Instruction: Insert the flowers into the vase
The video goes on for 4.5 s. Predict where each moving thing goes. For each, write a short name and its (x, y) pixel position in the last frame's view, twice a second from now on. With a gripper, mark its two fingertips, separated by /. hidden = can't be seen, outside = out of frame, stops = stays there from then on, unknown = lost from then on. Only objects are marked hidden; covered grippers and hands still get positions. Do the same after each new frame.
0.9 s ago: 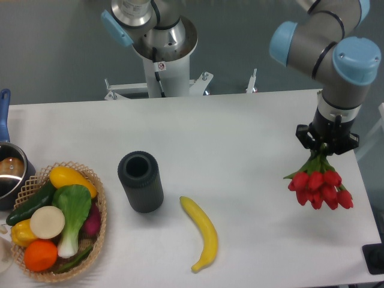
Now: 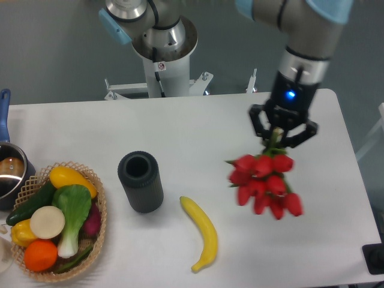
red tulip bouquet: (266, 179) (197, 159) (152, 137) (139, 114) (121, 128) (112, 149) (106, 161) (114, 155) (120, 152) (119, 153)
gripper: (275, 154)/(275, 154) (204, 150)/(204, 150) (155, 134)/(155, 134) (147, 124)/(147, 124) (130, 141)/(128, 139) (125, 153)/(123, 150) (132, 176)/(116, 156) (136, 169)/(112, 138) (153, 146)/(126, 118) (197, 125)/(164, 109)

